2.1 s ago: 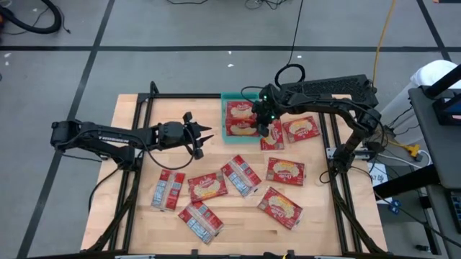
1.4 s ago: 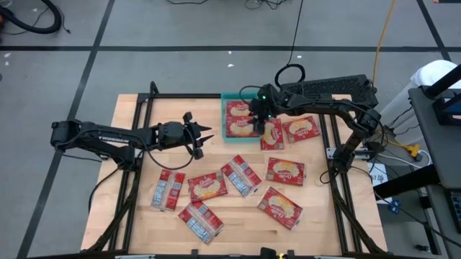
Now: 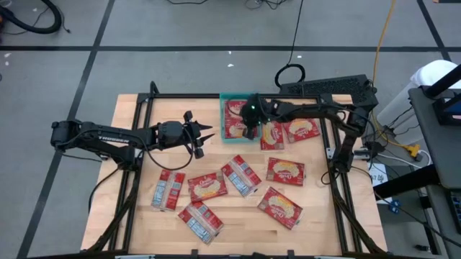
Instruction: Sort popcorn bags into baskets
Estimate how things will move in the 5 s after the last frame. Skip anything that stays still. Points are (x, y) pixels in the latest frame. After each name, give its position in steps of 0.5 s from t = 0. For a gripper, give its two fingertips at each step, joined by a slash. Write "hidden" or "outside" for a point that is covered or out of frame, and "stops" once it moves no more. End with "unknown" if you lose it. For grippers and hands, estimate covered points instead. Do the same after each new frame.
red popcorn bag: (207, 186) (207, 186) (207, 186) (207, 186) (207, 186) (207, 186) (211, 188) (215, 187) (218, 181) (218, 178) (218, 172)
robot's left gripper: (212, 127)/(214, 134) (212, 126)/(214, 133) (212, 127)/(214, 133) (199, 140)/(201, 146) (190, 174)/(188, 181) (189, 176)/(187, 187) (190, 177)/(189, 184) (201, 174)/(201, 174) (207, 165)/(207, 165) (208, 160)/(208, 160) (209, 156)/(209, 156)
robot's right gripper: (241, 122)/(241, 122) (240, 123)/(240, 123) (240, 127)/(240, 126) (234, 124)/(234, 124) (226, 151)/(226, 151) (225, 161)/(225, 160) (223, 160)/(223, 160) (224, 160)/(224, 160) (228, 164)/(228, 164) (229, 175)/(230, 168) (228, 177)/(230, 170)

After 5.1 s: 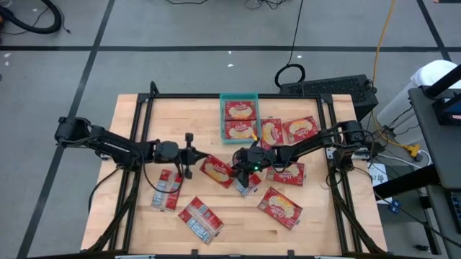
red popcorn bag: (218, 171) (225, 158) (240, 134) (243, 107) (238, 99) (241, 96) (241, 103) (240, 100) (240, 103) (239, 108) (239, 109)
red and blue popcorn bag: (241, 176) (248, 168) stops
robot's left gripper: (209, 155)/(209, 155) (207, 150)/(208, 152) (203, 143)/(204, 146) (204, 143)/(204, 146) (204, 144)/(204, 147) (204, 144)/(204, 147) (204, 144)/(204, 147) (204, 145)/(204, 147) (204, 146)/(205, 149) (204, 146)/(205, 149) (200, 150)/(200, 152)
robot's right gripper: (228, 175)/(230, 170) (235, 160)/(235, 160) (252, 136)/(252, 136) (256, 107)/(256, 107) (249, 98)/(249, 97) (251, 96)/(251, 95) (249, 102)/(249, 102) (250, 98)/(250, 97) (247, 95)/(247, 94) (242, 95)/(242, 90) (231, 107)/(232, 103)

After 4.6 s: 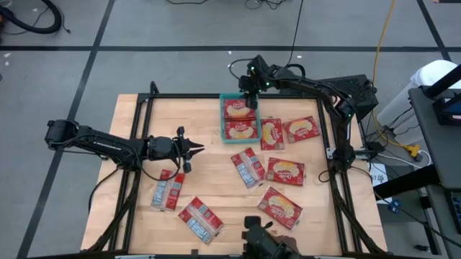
red popcorn bag: (168, 190) (168, 190) (168, 190) (168, 190) (168, 190) (172, 187) (179, 183) (198, 169) (211, 161) (220, 154) (229, 145)
robot's left gripper: (204, 146)/(205, 149) (198, 151)/(198, 154) (184, 172)/(184, 179) (163, 194)/(164, 201) (150, 197)/(154, 206) (151, 197)/(156, 211) (162, 195)/(162, 196) (181, 174)/(181, 174) (196, 161)/(196, 161) (205, 153)/(205, 153) (204, 139)/(205, 143)
robot's right gripper: (239, 98)/(240, 93) (228, 111)/(228, 107) (215, 141)/(214, 136) (214, 158)/(214, 153) (215, 158)/(214, 153) (215, 158)/(214, 153) (215, 160)/(214, 156) (216, 169)/(215, 162) (214, 174)/(214, 162) (215, 155)/(217, 151) (223, 144)/(224, 143)

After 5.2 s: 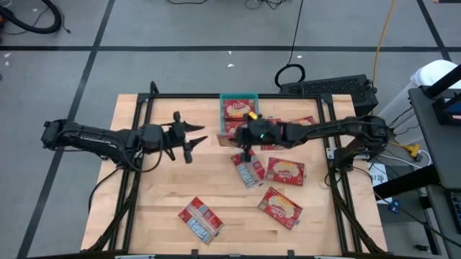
red popcorn bag: (232, 141) (233, 144) (232, 142) (221, 127) (218, 122) (222, 125) (225, 119) (229, 117) (235, 121) (241, 125) (240, 123)
robot's left gripper: (205, 128)/(208, 136) (225, 133)/(227, 147) (228, 137)/(228, 137) (209, 123)/(209, 124) (205, 120)/(205, 120) (207, 124)/(207, 124) (207, 117)/(208, 120) (199, 101)/(202, 110) (223, 105)/(225, 118) (229, 117)/(229, 117) (227, 115)/(227, 123)
robot's right gripper: (228, 139)/(228, 139) (231, 144)/(231, 143) (231, 142)/(231, 140) (233, 140)/(234, 132) (232, 139)/(234, 131) (234, 135)/(234, 128) (236, 124)/(236, 123) (248, 122)/(249, 122) (252, 127)/(252, 126) stops

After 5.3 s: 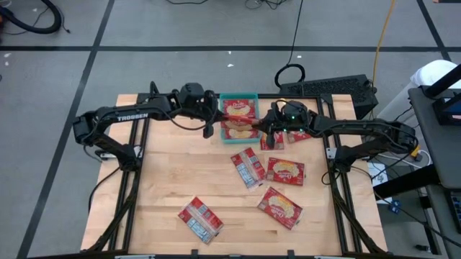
red popcorn bag: (272, 134) (272, 134) (272, 134) (272, 134) (272, 134) (272, 134) (272, 134) (271, 134) (270, 132) (271, 129) (272, 124)
robot's left gripper: (227, 117)/(227, 118) (226, 111)/(226, 112) (230, 122)/(230, 123) (232, 126)/(232, 128) (233, 116)/(234, 123) (219, 121)/(220, 125) (216, 135)/(217, 140) (218, 141)/(218, 146) stops
robot's right gripper: (251, 126)/(252, 124) (263, 116)/(265, 111) (261, 121)/(263, 116) (261, 120)/(263, 115) (260, 124)/(262, 119) (268, 135)/(271, 131) (281, 143)/(287, 141) (277, 146)/(286, 144) (278, 146)/(282, 145) (282, 135)/(282, 135) (284, 126)/(284, 126)

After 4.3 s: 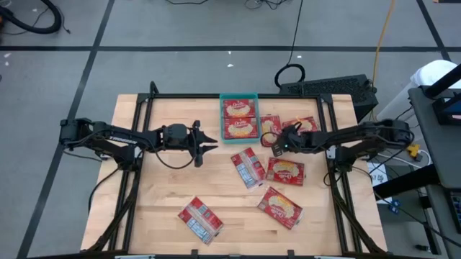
red popcorn bag: (241, 128) (241, 128) (241, 128) (241, 128) (241, 128) (241, 128) (240, 128) (235, 128) (229, 129) (230, 129) (236, 128)
red popcorn bag: (271, 131) (272, 126) (273, 124) (276, 131) (279, 138) (281, 144) (275, 144) (269, 141) (264, 132) (257, 127) (255, 124)
robot's left gripper: (217, 142)/(218, 146) (217, 142)/(218, 147) (218, 136)/(219, 141) (217, 127)/(219, 135) (218, 131)/(220, 139) (218, 132)/(220, 140) (218, 132)/(220, 140) (218, 132)/(220, 140) (207, 123)/(211, 130) (203, 126)/(207, 132) (209, 129)/(213, 136)
robot's right gripper: (281, 142)/(281, 142) (284, 128)/(284, 128) (281, 121)/(281, 121) (279, 116)/(279, 116) (284, 143)/(286, 143) (291, 145)/(300, 144) (284, 150)/(287, 149) (276, 146)/(276, 146) (277, 133)/(277, 133) (271, 129)/(271, 128) (269, 126)/(269, 126)

